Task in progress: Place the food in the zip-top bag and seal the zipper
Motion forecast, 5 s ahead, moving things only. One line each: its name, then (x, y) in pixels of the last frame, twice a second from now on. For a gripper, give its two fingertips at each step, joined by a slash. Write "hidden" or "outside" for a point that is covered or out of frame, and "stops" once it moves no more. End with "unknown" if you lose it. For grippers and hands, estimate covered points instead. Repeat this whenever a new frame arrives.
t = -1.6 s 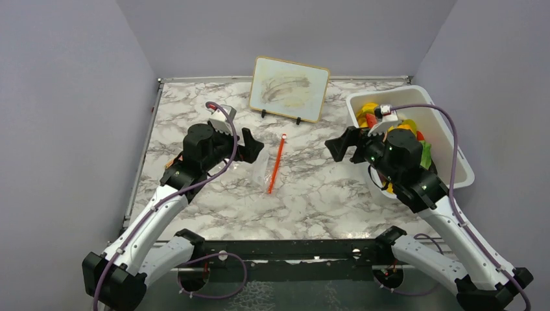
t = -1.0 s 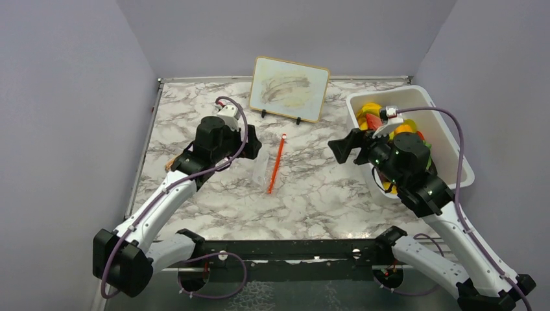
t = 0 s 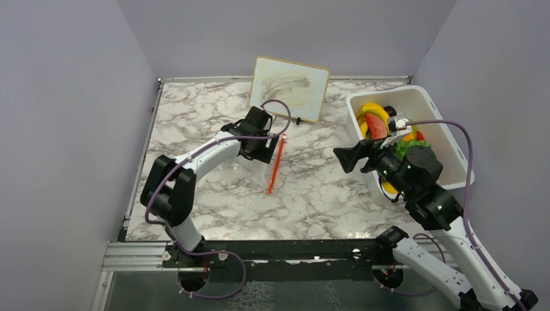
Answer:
clear zip-top bag with orange zipper: (250, 158) (249, 160) (249, 161) (259, 156) (268, 155) (270, 157) (273, 158) (281, 156) (287, 157) (292, 157) (297, 156)
robot's left gripper: (248, 152)/(267, 159) (255, 158)/(259, 160) (256, 161)/(256, 161) (265, 152)/(265, 152) (275, 148)/(275, 148) (275, 153)/(275, 153) (276, 154)/(276, 154) (272, 151)/(286, 154) (286, 143)/(301, 148) (284, 139)/(299, 143) (282, 137)/(290, 139)
robot's right gripper: (335, 148)/(359, 141) (335, 151)/(358, 143) (333, 153)/(355, 146) (320, 159)/(337, 155) (310, 156)/(315, 159) (303, 154)/(308, 159) (300, 154)/(302, 156) (306, 142)/(307, 143) (303, 140)/(304, 140) (294, 145)/(295, 145) (295, 145)/(296, 145)

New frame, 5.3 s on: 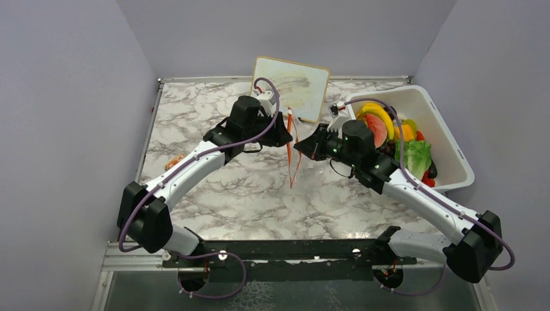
clear zip-top bag with orange zipper: (301, 155) (298, 155) (288, 153) (274, 164) (263, 173) (258, 175) stops
robot's left gripper: (284, 136)/(292, 138) (290, 140)/(290, 140) (271, 132)/(271, 132) (263, 143)/(263, 143) (263, 154)/(263, 154) stops
robot's right gripper: (295, 146)/(295, 145) (294, 146)/(295, 146) (306, 143)/(307, 143) (293, 154)/(293, 154) (283, 149)/(296, 146) (311, 127)/(332, 124) (355, 108)/(374, 107) (384, 115)/(403, 117) (400, 132)/(427, 140) (401, 136)/(429, 146) (396, 150)/(424, 158)

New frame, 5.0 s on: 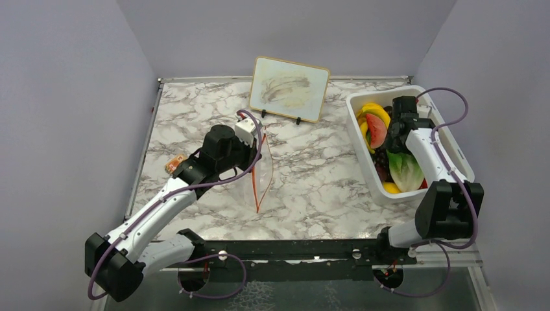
clear zip-top bag with orange zipper: (253, 174) (253, 174) (253, 174) (253, 174) (255, 175) (265, 166) (274, 156) (272, 156) (267, 157) (257, 153) (249, 150)
green lettuce head: (406, 167) (407, 167) (405, 153) (397, 125) (378, 112) (356, 118) (327, 128) (301, 137) (288, 143) (312, 125) (340, 99)
robot's left gripper: (262, 155)/(262, 155) (262, 155)/(263, 155) (262, 155)/(262, 155) (261, 155)/(261, 155) (265, 157)/(265, 157) (273, 147)/(273, 147) (272, 138)/(272, 138) (274, 140)/(274, 140) (271, 140)/(271, 140) (271, 140)/(271, 140) (256, 131)/(257, 131)
robot's right gripper: (396, 150)/(424, 157) (403, 152)/(420, 157) (408, 139)/(417, 141) (404, 117)/(411, 119) (382, 106)/(387, 106) (363, 109)/(365, 108) (332, 123)/(333, 122) (291, 133)/(292, 131) (295, 139)/(296, 138) (299, 142)/(301, 141) (336, 102)/(340, 101)

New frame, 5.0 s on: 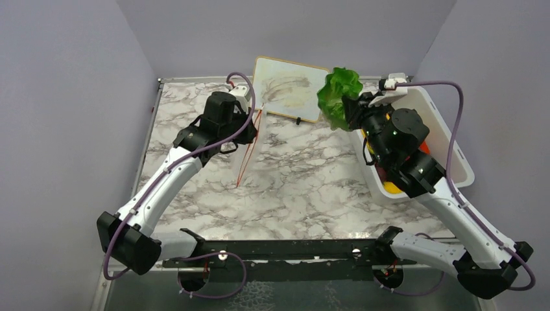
clear zip-top bag with orange zipper: (249, 150) (253, 160) (256, 168) (260, 164) (264, 158) (267, 155) (269, 156) (277, 156) (284, 147) (287, 148) (284, 143)
green lettuce head: (340, 99) (365, 113) (382, 127) (382, 131) stops
robot's left gripper: (257, 132)/(257, 132) (272, 154)/(272, 154) (279, 157)/(279, 157) (279, 153)/(279, 153) (281, 138)/(281, 138) (282, 134)/(282, 134) (284, 137)/(284, 137) (282, 138)/(282, 138) (267, 127)/(267, 127) (273, 139)/(286, 142) (272, 135)/(273, 135)
robot's right gripper: (344, 96)/(348, 96) (366, 110)/(370, 110) (378, 122)/(384, 122) (361, 122)/(388, 120) (327, 124)/(344, 123) (285, 150)/(294, 148) (275, 151)/(284, 150) (289, 149)/(292, 149) (303, 138)/(304, 138) (290, 139)/(291, 139) (298, 139)/(298, 139)

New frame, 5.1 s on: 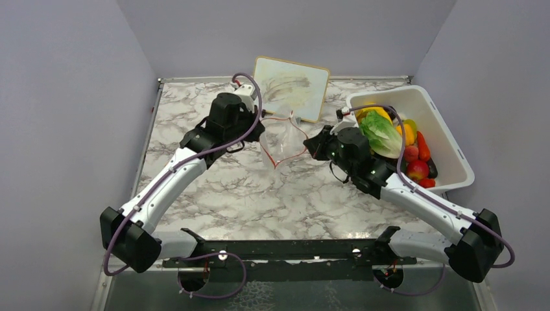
clear zip-top bag with orange zipper: (283, 142) (277, 146) (272, 147) (267, 140) (262, 138) (261, 141) (260, 143) (260, 144) (260, 146) (263, 147) (267, 148)
green lettuce head: (382, 134) (382, 134) (382, 134) (382, 134) (382, 134) (382, 136) (381, 135) (381, 134) (381, 133) (369, 130) (352, 127)
robot's right gripper: (305, 141)/(306, 141) (298, 151)/(299, 151) (284, 155)/(291, 153) (287, 139)/(302, 130) (322, 111)/(345, 100) (355, 117)/(380, 106) (362, 136)/(385, 120) (367, 137)/(386, 120) (367, 133)/(380, 122) (371, 110)/(381, 105) (347, 105)/(356, 98)

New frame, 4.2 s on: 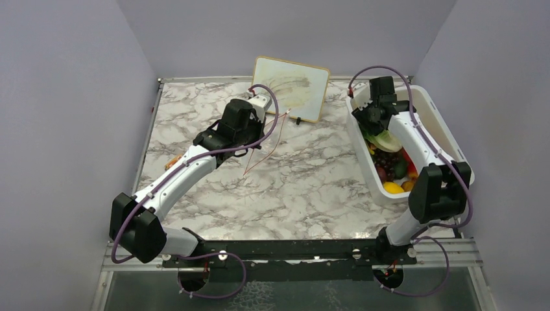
clear zip-top bag with orange zipper: (260, 146) (264, 147) (268, 148) (272, 150) (276, 151) (280, 150) (281, 148) (280, 147) (278, 146) (276, 146) (273, 146)
green lettuce head: (381, 132) (363, 129) (346, 125) (328, 122) (311, 118) (307, 118) (310, 120) (310, 122) (310, 123) (310, 124) (308, 128)
robot's left gripper: (264, 136)/(264, 136) (268, 129)/(268, 129) (276, 134)/(276, 134) (280, 137)/(280, 137) (284, 136)/(284, 136) (285, 131)/(285, 131) (290, 130)/(290, 130) stops
robot's right gripper: (369, 129)/(379, 121) (368, 100)/(378, 94) (336, 111)/(343, 103) (311, 124)/(315, 113) (299, 118)/(304, 109) (305, 122)/(312, 116) (310, 120)/(316, 114) (308, 126)/(316, 120) (306, 132)/(315, 127) (308, 130)/(310, 129) (311, 125)/(313, 125)

